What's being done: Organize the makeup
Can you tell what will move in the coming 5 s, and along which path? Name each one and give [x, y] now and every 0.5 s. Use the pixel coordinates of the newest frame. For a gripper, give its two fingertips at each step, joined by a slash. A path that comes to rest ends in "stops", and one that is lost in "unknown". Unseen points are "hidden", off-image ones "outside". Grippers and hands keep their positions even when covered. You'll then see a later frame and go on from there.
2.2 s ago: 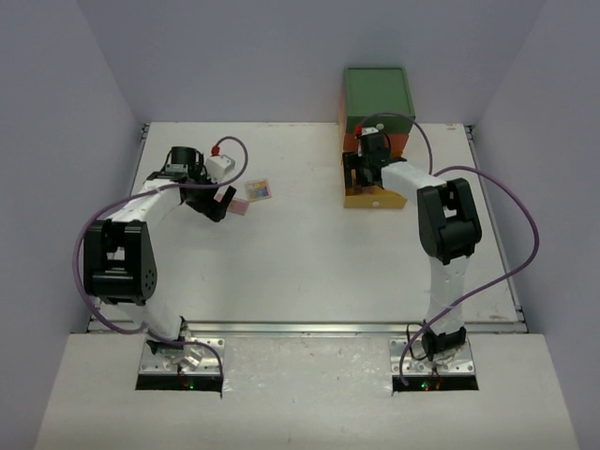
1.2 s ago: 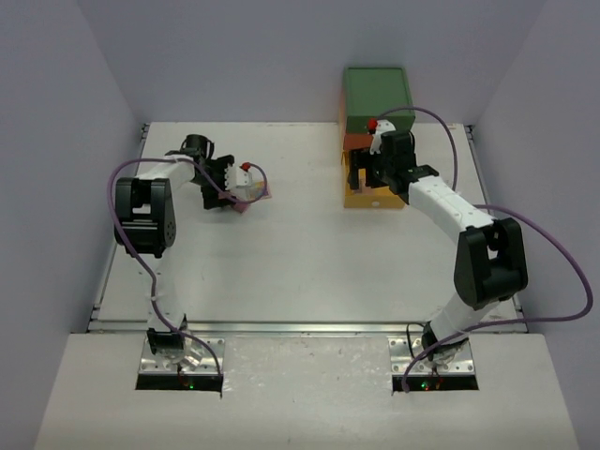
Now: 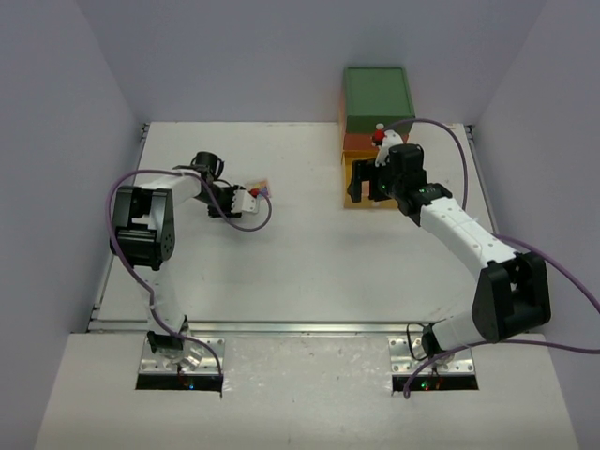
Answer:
pink makeup palette: hidden [238, 205] [232, 207] [233, 209] [232, 215] [237, 216] [242, 214] [245, 214] [246, 215] [257, 213] [277, 178]
robot's left gripper: [236, 208]/[234, 217] [240, 184]/[237, 209] [242, 191]/[238, 214] [238, 201]/[234, 219] [234, 209]/[234, 220] [238, 216]/[239, 226] [242, 211]/[244, 221] [243, 212]/[245, 223] [244, 212]/[246, 224] [239, 202]/[246, 230] [231, 197]/[242, 223]
robot's right gripper: [349, 189]/[377, 184] [347, 191]/[376, 186] [348, 198]/[376, 192] [348, 200]/[376, 194] [341, 205]/[368, 198] [318, 205]/[337, 197] [283, 211]/[301, 210] [249, 208]/[265, 210] [245, 214]/[249, 215] [257, 212]/[257, 212] [325, 147]/[326, 146]

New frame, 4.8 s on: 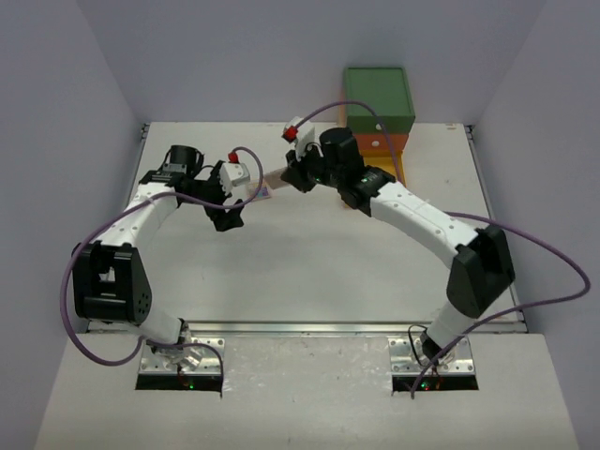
pink makeup palette: [277, 178] hidden hidden hidden [366, 186] hidden hidden hidden hidden [377, 181] [377, 181]
multicolored eyeshadow palette: [258, 190] [258, 190] [258, 190] [258, 190] [258, 190] [258, 190] [258, 190] [257, 195] [254, 215] [256, 216] [258, 219]
robot's left gripper: [235, 197]/[244, 223] [229, 200]/[241, 224] [225, 200]/[239, 223] [224, 201]/[239, 222] [234, 170]/[247, 192] [252, 166]/[261, 187] [261, 177]/[267, 199] [260, 189]/[262, 205] [254, 208]/[257, 225] [254, 211]/[257, 228] [256, 211]/[259, 230]
robot's right gripper: [282, 176]/[283, 175] [360, 163]/[360, 162] [369, 170]/[371, 168] [353, 177]/[366, 168] [354, 176]/[374, 161] [359, 186]/[381, 170] [358, 200]/[381, 185] [352, 205]/[376, 189] [314, 208]/[338, 198] [281, 218]/[302, 214] [259, 213]/[274, 215]

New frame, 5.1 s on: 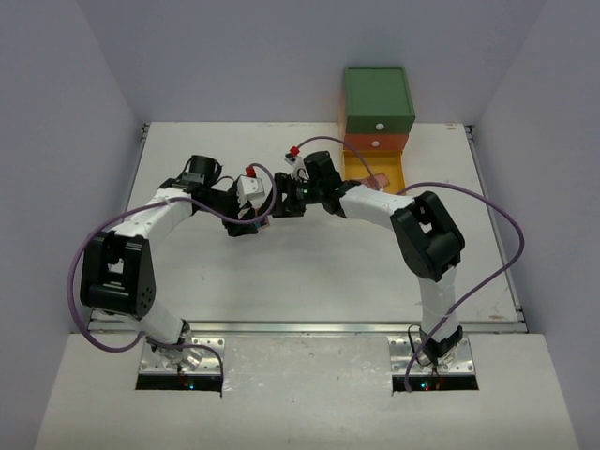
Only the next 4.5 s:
pink makeup palette: [377, 181] [377, 181] [370, 185] [373, 186] [376, 186] [377, 187] [377, 186] [376, 180] [375, 163] hidden
multicolored eyeshadow palette: [258, 219] [258, 219] [314, 179] [336, 184] [358, 189] [359, 189] [357, 189] [357, 184] [356, 164] hidden
yellow drawer: [373, 181] [373, 181] [373, 181] [373, 181] [373, 181] [373, 181] [373, 181] [373, 175] [371, 158] [370, 149]
robot's left gripper: [256, 211]/[259, 230] [254, 209]/[259, 233] [239, 190]/[254, 216] [231, 203]/[247, 226] [228, 207]/[245, 229] [228, 210]/[244, 233] [196, 213]/[217, 232] [195, 212]/[216, 231] stops
robot's right gripper: [258, 214]/[271, 217] [258, 219]/[259, 219] [323, 174]/[325, 175] [375, 180]/[377, 180] [368, 181]/[376, 183] [380, 184]/[396, 185] [374, 226]/[385, 230] [368, 201]/[376, 206] [371, 167]/[377, 172] [371, 156]/[376, 161]

